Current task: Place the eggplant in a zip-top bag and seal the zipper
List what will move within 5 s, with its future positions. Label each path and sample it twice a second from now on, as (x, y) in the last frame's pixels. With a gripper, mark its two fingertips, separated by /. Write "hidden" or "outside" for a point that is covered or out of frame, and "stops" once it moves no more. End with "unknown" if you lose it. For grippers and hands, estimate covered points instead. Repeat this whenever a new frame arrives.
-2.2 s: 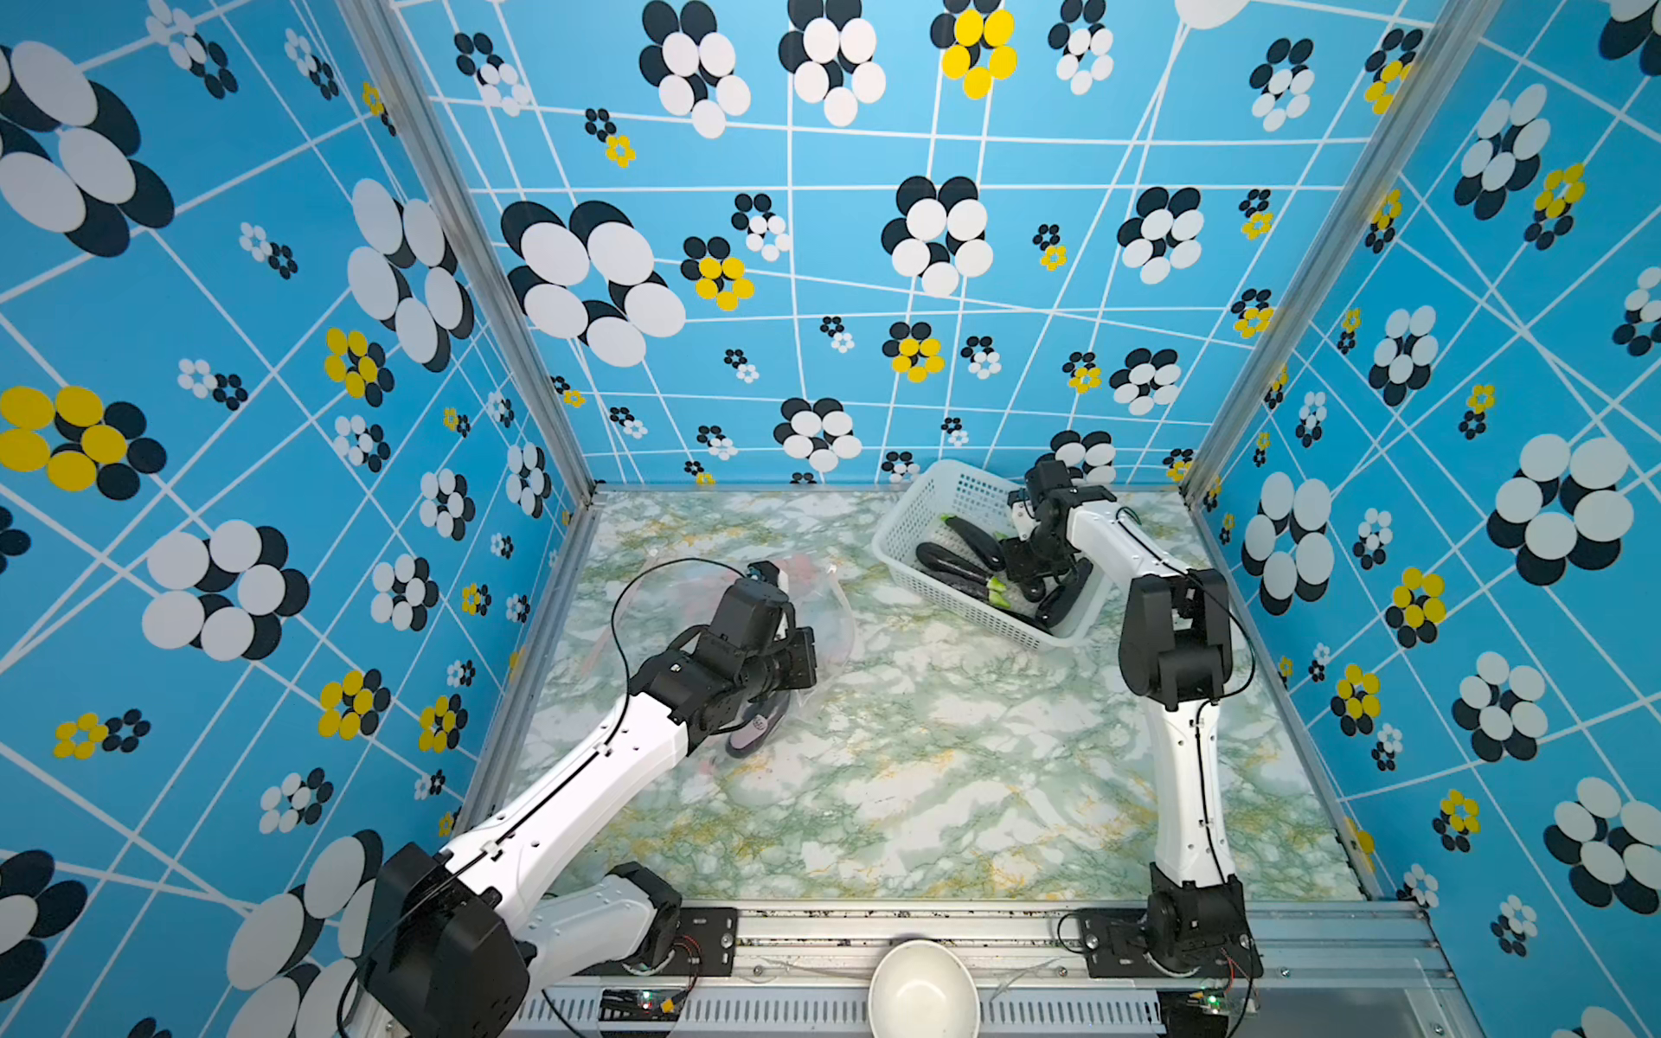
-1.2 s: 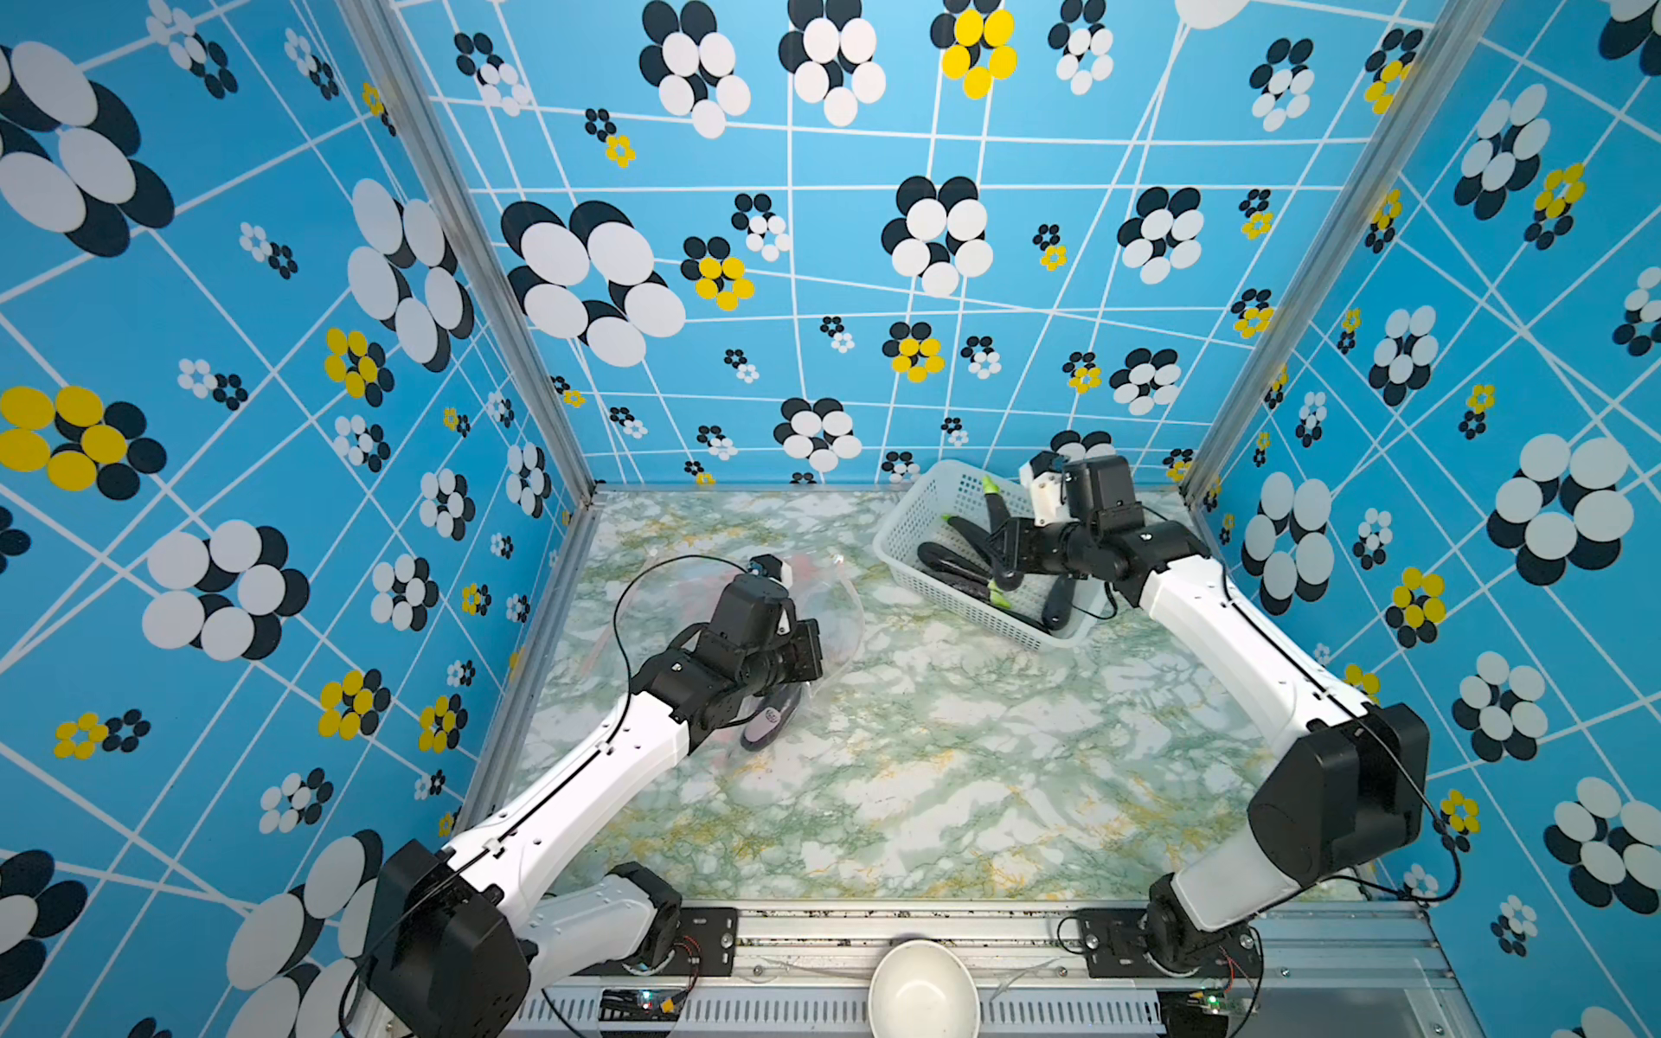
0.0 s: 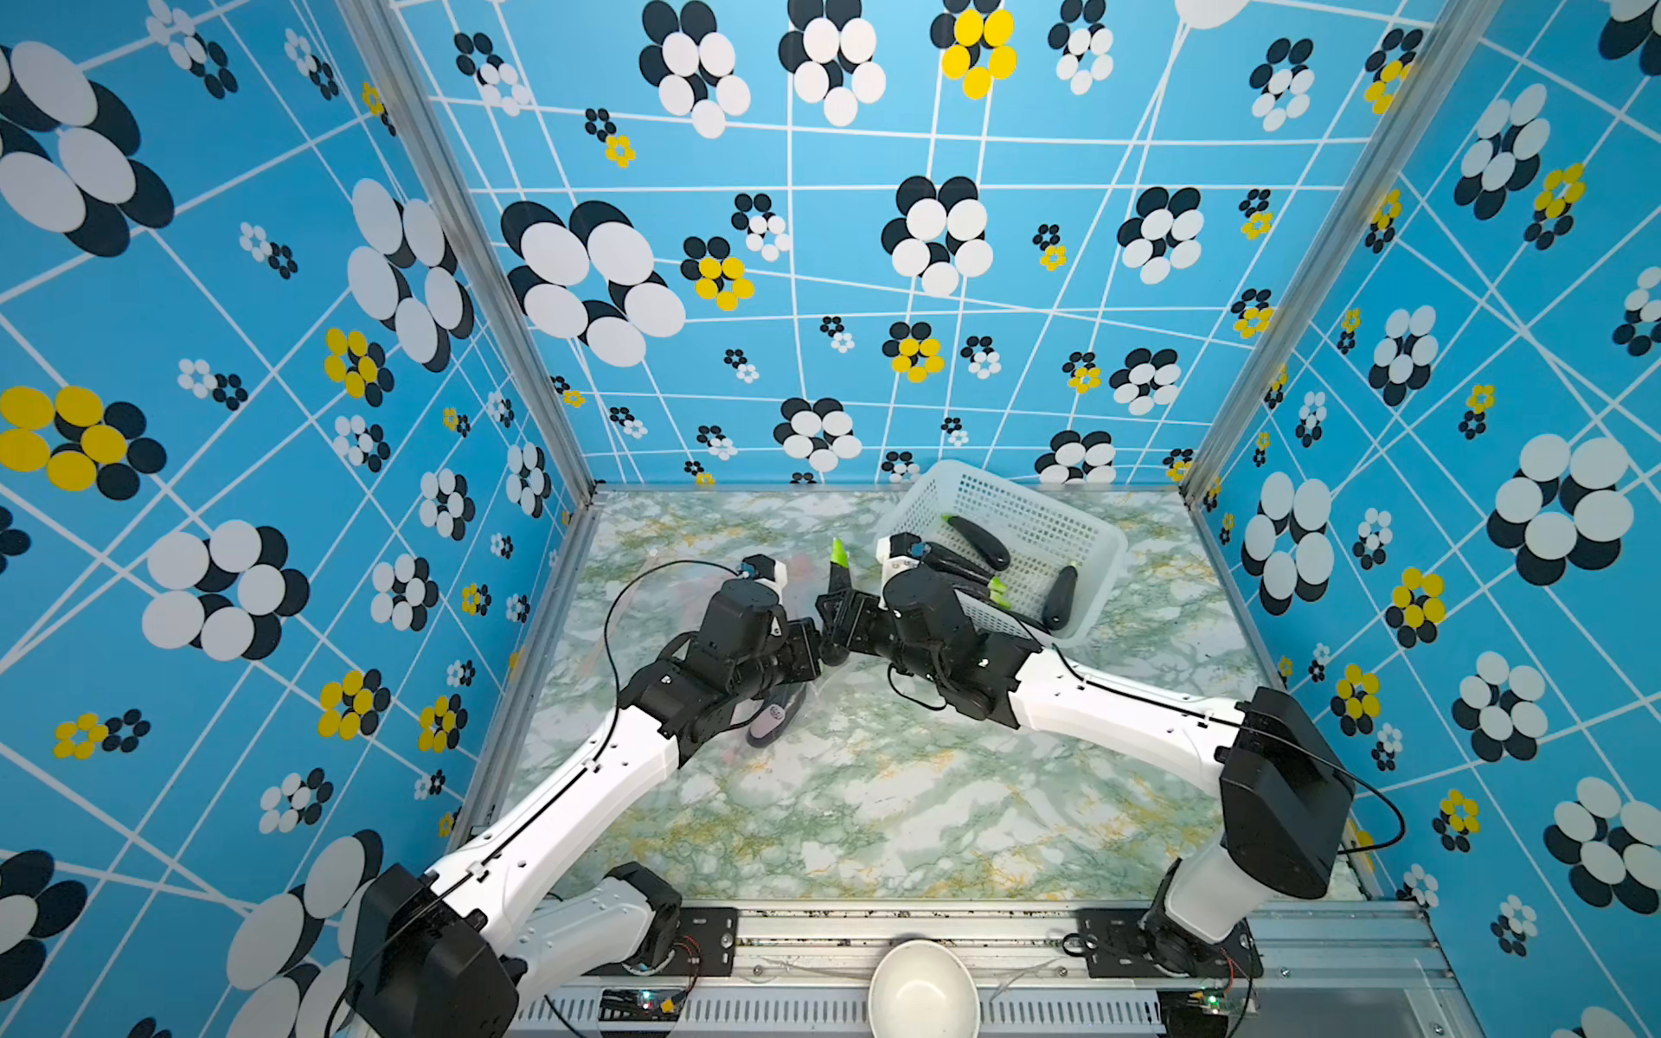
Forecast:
dark eggplant with green stem: (838, 602) (810, 672) (812, 670) (817, 665) (845, 649) (920, 622) (951, 693) (950, 730) (941, 722) (921, 719) (911, 720)
dark eggplant with green stem: (776, 706) (773, 706) (776, 703) (784, 699) (820, 684) (910, 657) (894, 699) (884, 722) (892, 710) (884, 711) (877, 715)
clear zip-top bag: (792, 649) (794, 649) (797, 649) (803, 644) (836, 629) (923, 611) (944, 670) (952, 692) (952, 685) (940, 681) (933, 681)
robot's left gripper: (819, 634)/(819, 634) (819, 632)/(819, 632) (818, 630)/(818, 630) (819, 629)/(819, 629) (797, 616)/(852, 611) (804, 566)/(855, 596) (865, 602)/(889, 674) (895, 651)/(908, 719) (894, 656)/(899, 671) (868, 654)/(868, 654) (875, 660)/(875, 660)
robot's right gripper: (818, 601)/(849, 609) (838, 600)/(875, 602) (856, 615)/(888, 620) (850, 625)/(864, 629) (862, 605)/(862, 605) (940, 568)/(941, 567) (990, 630)/(990, 629) (983, 631)/(983, 630) (980, 631)/(980, 630) (999, 636)/(1004, 612) (976, 660)/(998, 593)

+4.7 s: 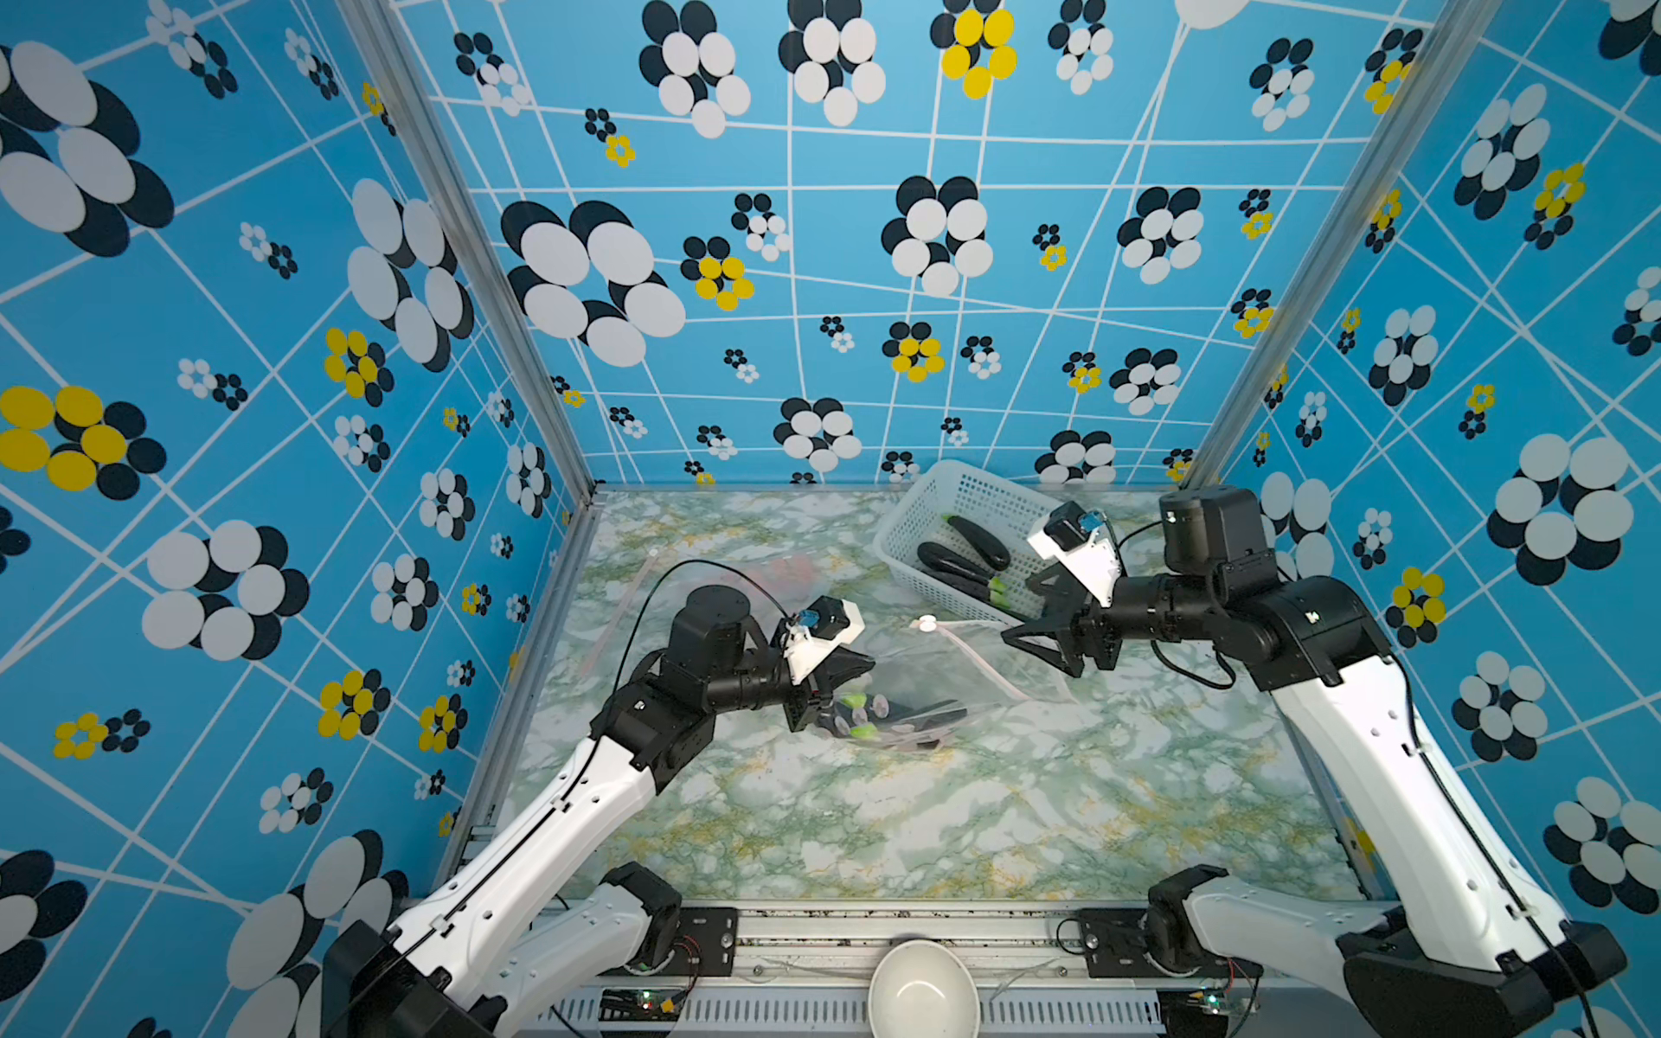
dark eggplant with green stem: (911, 719) (911, 721) (907, 718) (902, 715) (882, 719) (884, 715) (885, 711) (938, 714) (986, 686) (986, 664) (965, 658)
dark eggplant with green stem: (877, 714) (877, 716) (874, 713) (871, 710) (843, 719) (840, 720) (836, 721) (892, 724) (945, 695) (945, 675) (925, 667)
clear zip-top bag: (932, 680) (934, 682) (928, 679) (921, 676) (898, 685) (898, 675) (898, 664) (931, 667) (965, 650) (971, 625) (969, 616)
robot's left gripper: (873, 660)/(873, 660) (875, 658)/(875, 658) (878, 661)/(878, 661) (872, 642)/(879, 656) (937, 616)/(943, 644) (926, 612)/(926, 612) (914, 605)/(914, 605) (892, 606)/(898, 629) (873, 652)/(891, 691) (870, 692)/(884, 718) (882, 684)/(886, 693)
robot's right gripper: (1003, 636)/(1025, 587) (948, 661)/(966, 592) (952, 672)/(967, 613) (960, 652)/(960, 651) (949, 648)/(949, 647) (989, 672)/(996, 643) (994, 672)/(1001, 647) (1004, 643)/(1005, 643) (1020, 624)/(1020, 624) (1033, 587)/(1033, 586) (1035, 583)/(1035, 583)

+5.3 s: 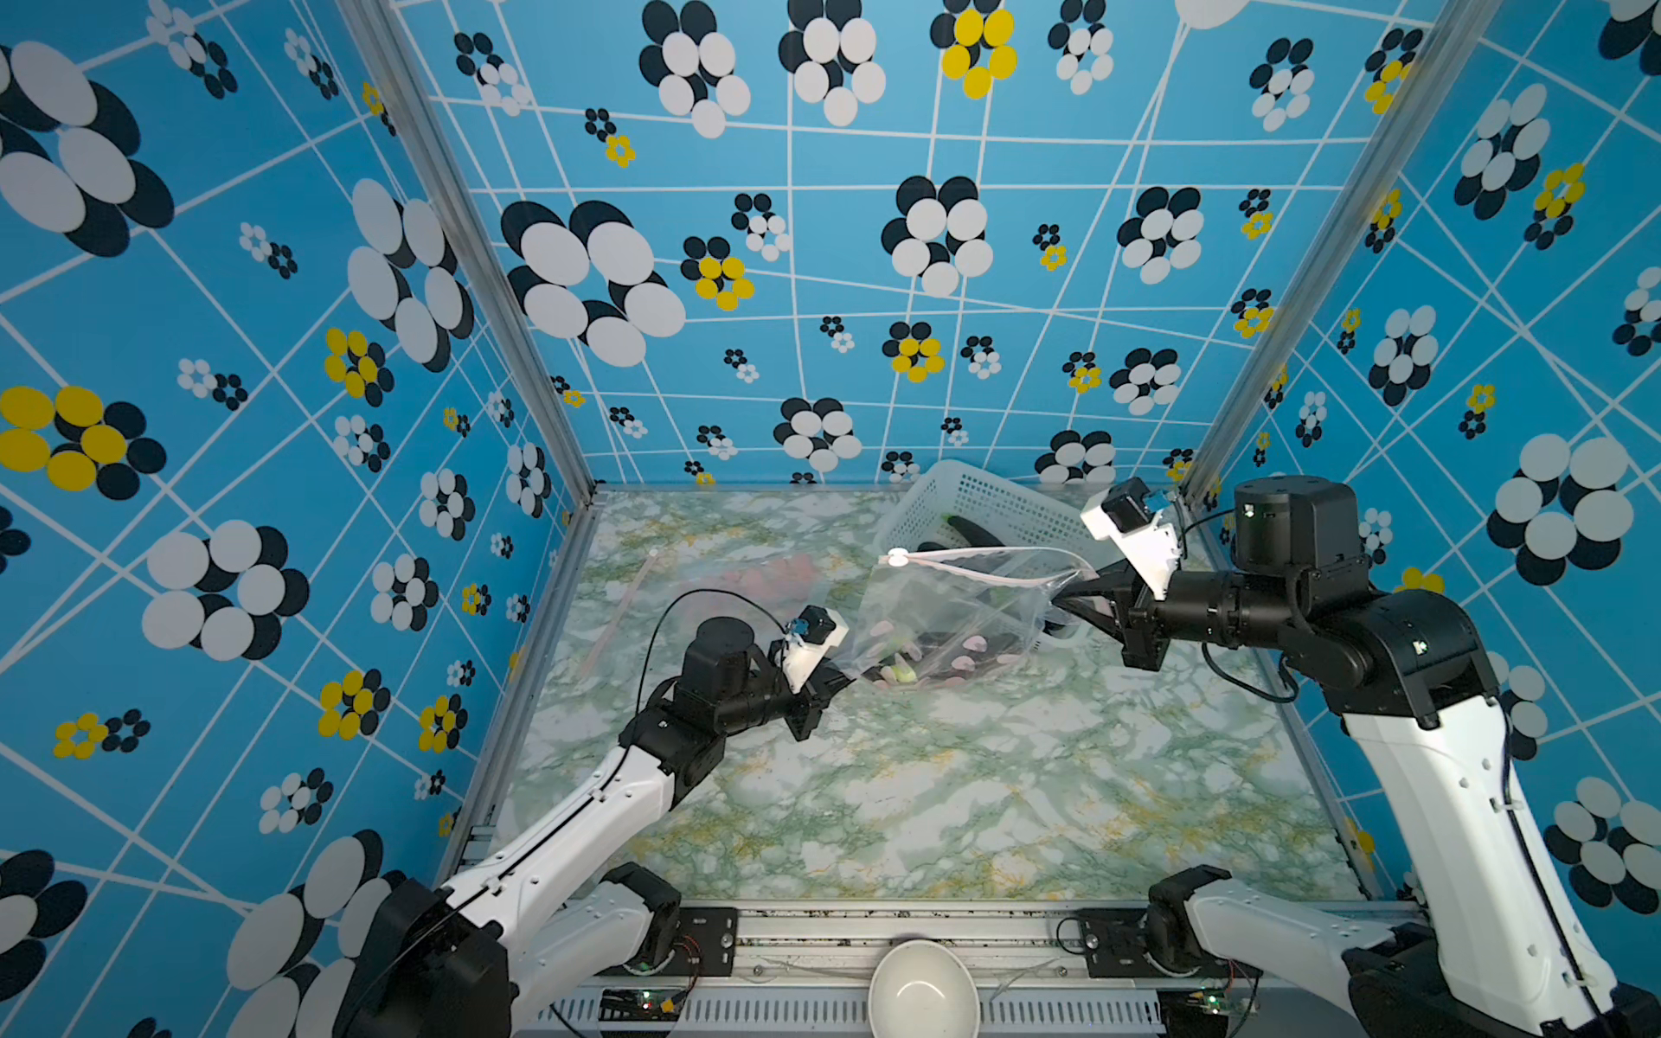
dark eggplant with green stem: (952, 654) (950, 661) (963, 681) (976, 700) (985, 708) (992, 708) (972, 714) (855, 721) stops
dark eggplant with green stem: (914, 662) (902, 659) (916, 681) (931, 702) (941, 712) (948, 713) (928, 717) (811, 717) stops
clear zip-top bag: (968, 610) (958, 628) (963, 641) (969, 654) (972, 662) (974, 667) (962, 671) (900, 685) (888, 685) stops
robot's left gripper: (858, 669)/(859, 669) (824, 666)/(824, 666) (859, 662)/(878, 695) (863, 608)/(888, 653) (873, 606)/(887, 638) (887, 615)/(893, 633) (889, 622)/(889, 622) stops
robot's right gripper: (1051, 598)/(1051, 597) (1086, 652)/(1086, 651) (1065, 654)/(1066, 654) (1056, 653)/(1056, 653) (1053, 654)/(1053, 654) (1051, 654)/(1051, 654) (1048, 657)/(1054, 647) (975, 624)/(992, 591) (884, 625)/(898, 589) (872, 637)/(879, 614) (875, 629)/(876, 624)

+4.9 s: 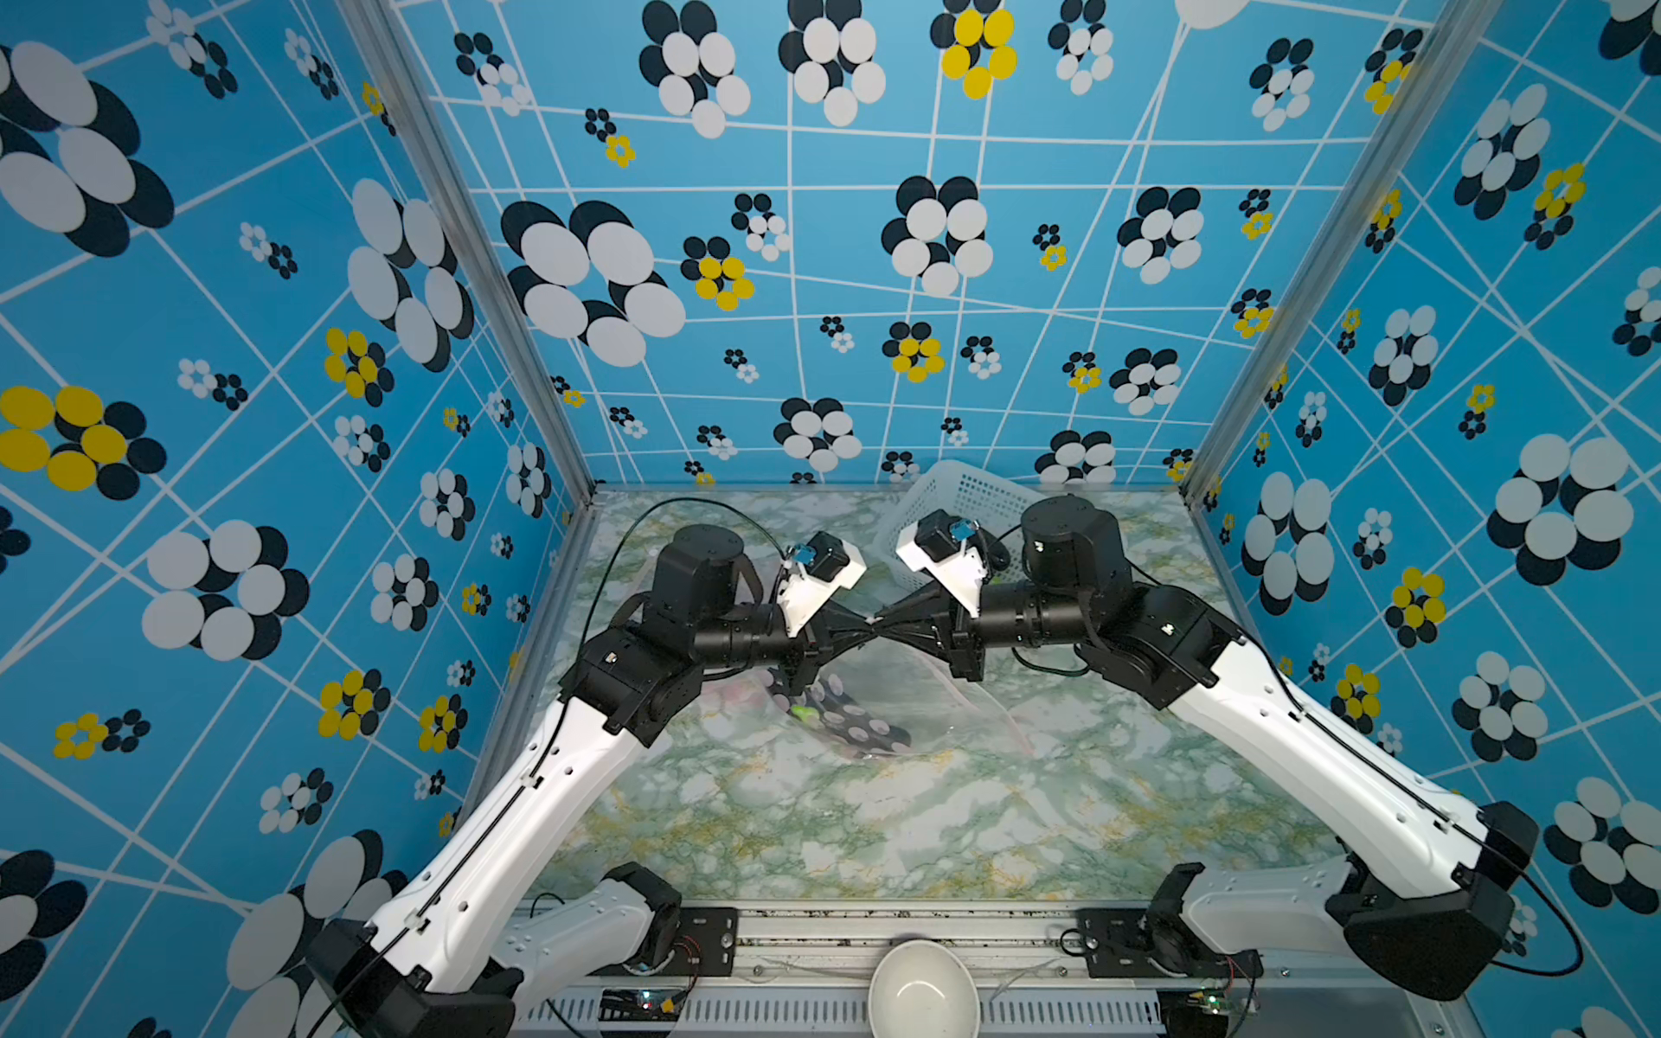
dark eggplant with green stem: (854, 724) (865, 745) (869, 734) (851, 716) (849, 708) (849, 700) (829, 709) (928, 660) (969, 668) (972, 708) (979, 739)
dark eggplant with green stem: (815, 706) (817, 733) (824, 723) (805, 708) (803, 700) (804, 693) (787, 692) (892, 648) hidden hidden hidden
clear zip-top bag: (888, 690) (888, 690) (883, 677) (869, 657) (869, 652) (871, 650) (859, 655) (935, 632) (963, 664) (960, 725) (964, 771)
robot's left gripper: (879, 626)/(879, 626) (872, 627)/(872, 627) (844, 607)/(844, 607) (814, 579)/(814, 579) (815, 579)/(815, 579) (822, 576)/(822, 576) (835, 573)/(835, 573) (804, 556)/(836, 582) (798, 575)/(831, 597) stops
robot's right gripper: (874, 629)/(876, 623) (903, 633)/(904, 628) (966, 640)/(968, 636) (1010, 643)/(1012, 639) (1003, 659)/(1018, 634) (916, 639)/(933, 588) (892, 630)/(892, 629) (978, 594)/(978, 593) (987, 743)/(987, 708) (962, 753)/(992, 722) (843, 717)/(881, 705)

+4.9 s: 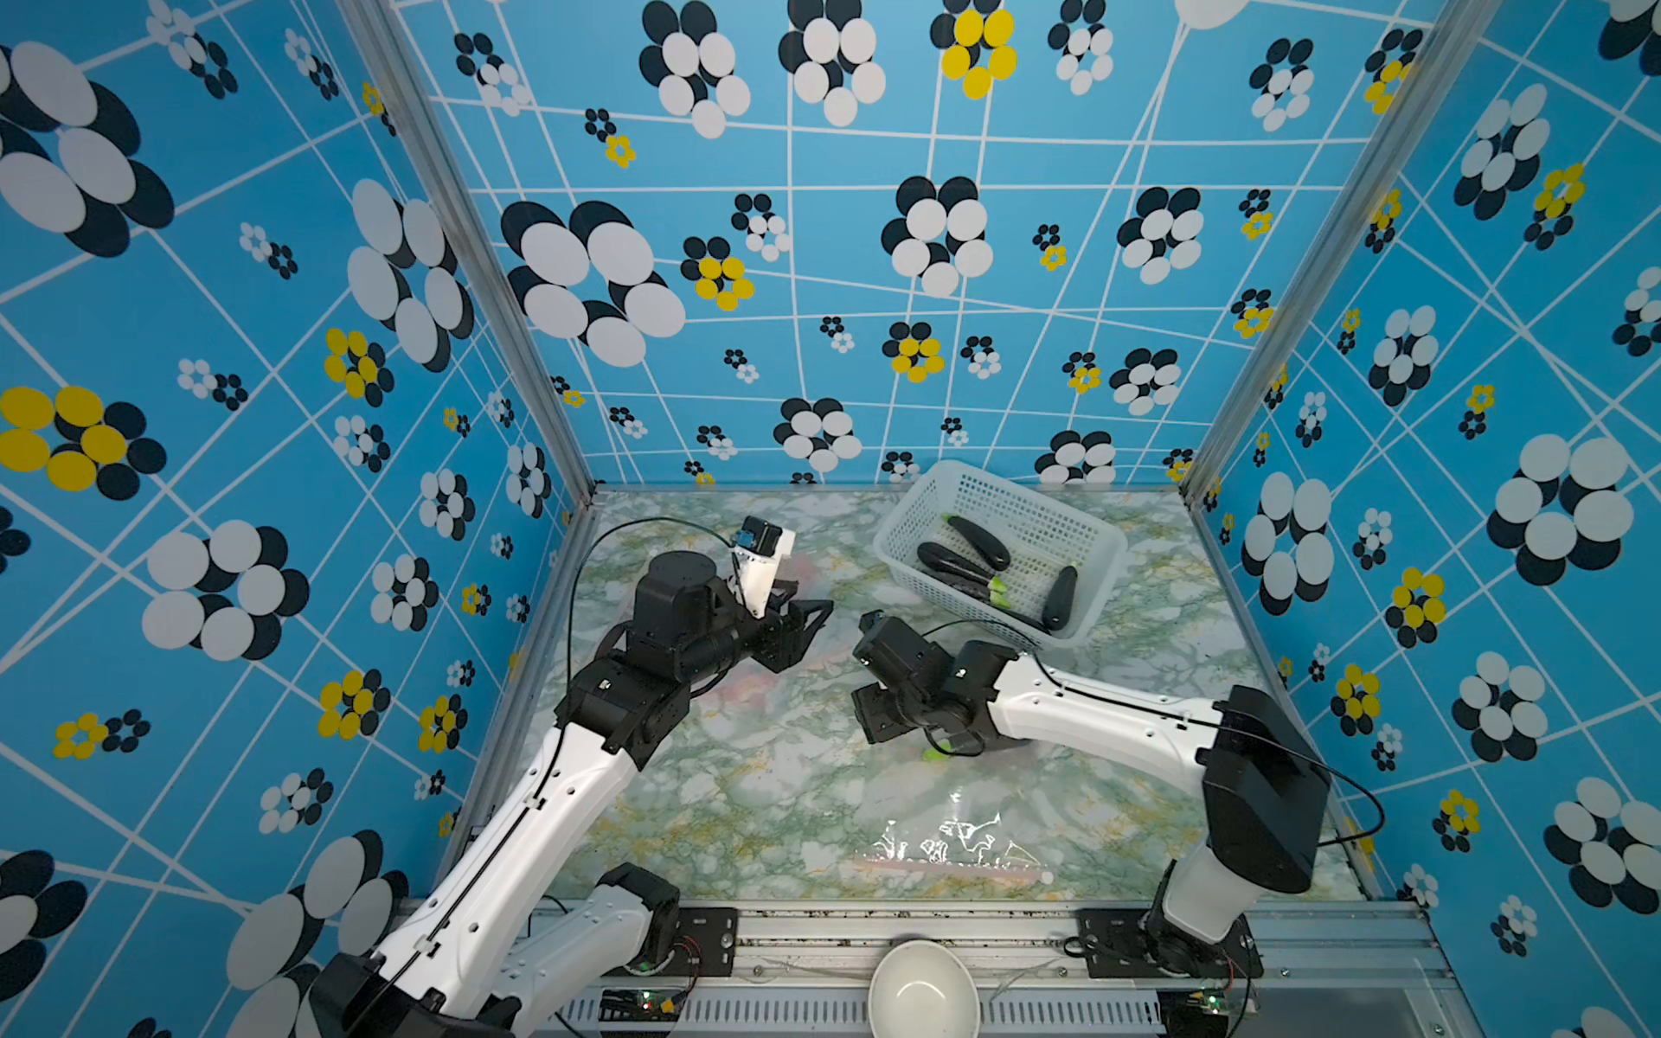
dark eggplant with green stem: (973, 737) (995, 743) (1082, 757) (1117, 759) (1124, 758) (1124, 758) hidden hidden hidden hidden hidden
clear zip-top bag: (958, 771) (982, 771) (1057, 771) (1087, 771) stops
robot's left gripper: (798, 585)/(831, 603) (783, 587)/(818, 603) (770, 597)/(805, 605) (777, 641)/(810, 648) (797, 632)/(821, 639) (798, 633)/(817, 639) (803, 628)/(803, 628) (793, 612)/(811, 614) (761, 680)/(792, 687) (758, 684)/(787, 695) (758, 682)/(766, 686)
robot's right gripper: (859, 714)/(897, 700) (869, 727)/(907, 721) (959, 745)/(1000, 745) (987, 680)/(1025, 683) (978, 665)/(1013, 665) (972, 670)/(1006, 669) (969, 671)/(1002, 669) (922, 677)/(953, 676) stops

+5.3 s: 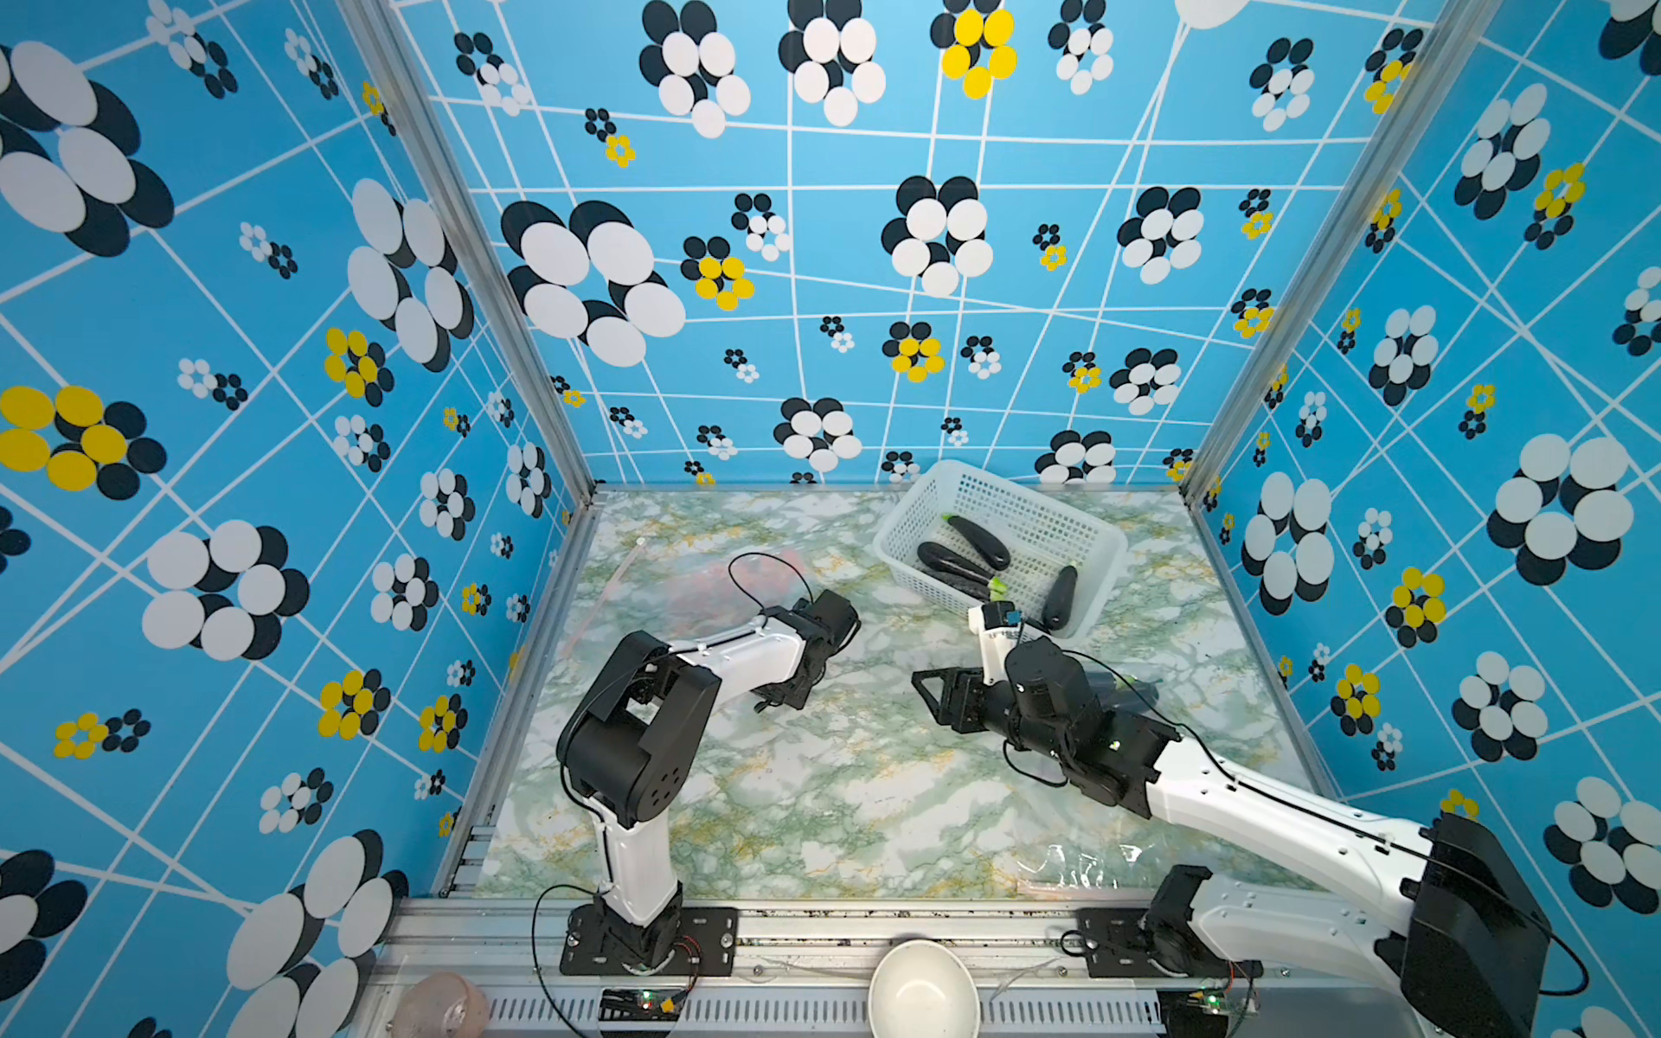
clear zip-top bag: (711, 631) (727, 638) (741, 654) (758, 669) (777, 683) (835, 692) (864, 719) (855, 717) (837, 694) (851, 706) (851, 711)
robot's left gripper: (761, 681)/(761, 681) (794, 627)/(794, 627) (817, 617)/(817, 617) (824, 614)/(824, 614) (813, 604)/(828, 600) (728, 591)/(780, 584) (694, 638)/(742, 622) (672, 635)/(720, 618) (682, 640)/(730, 630) (747, 630)/(790, 658) (848, 734)/(864, 779)
robot's right gripper: (914, 678)/(945, 677) (880, 707)/(917, 690) (820, 718)/(860, 689) (799, 675)/(837, 656) (837, 646)/(838, 646) (885, 636)/(885, 635) (873, 657)/(874, 656) (857, 635)/(857, 635) (831, 599)/(839, 599) (848, 555)/(879, 556) (925, 573)/(956, 575)

